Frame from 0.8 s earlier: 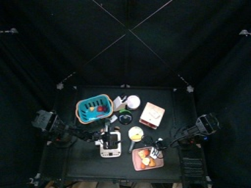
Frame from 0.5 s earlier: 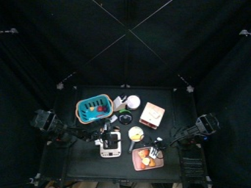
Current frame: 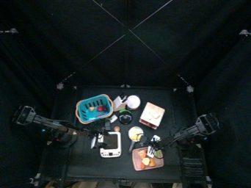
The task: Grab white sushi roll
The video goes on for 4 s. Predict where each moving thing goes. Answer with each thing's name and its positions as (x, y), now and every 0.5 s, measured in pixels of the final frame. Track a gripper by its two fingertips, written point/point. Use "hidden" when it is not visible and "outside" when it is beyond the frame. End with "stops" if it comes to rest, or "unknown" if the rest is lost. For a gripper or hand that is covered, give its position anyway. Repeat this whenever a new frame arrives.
robot's left gripper: (111, 135)/(110, 145) (108, 129)/(107, 137) (103, 122)/(105, 130) (97, 125)/(103, 131) (95, 134)/(103, 138) (95, 137)/(103, 140) (93, 137)/(102, 139) stops
robot's right gripper: (146, 153)/(149, 144) (145, 150)/(148, 142) (144, 148)/(147, 140) (144, 147)/(147, 139) (144, 147)/(147, 138) (142, 145)/(145, 136) stops

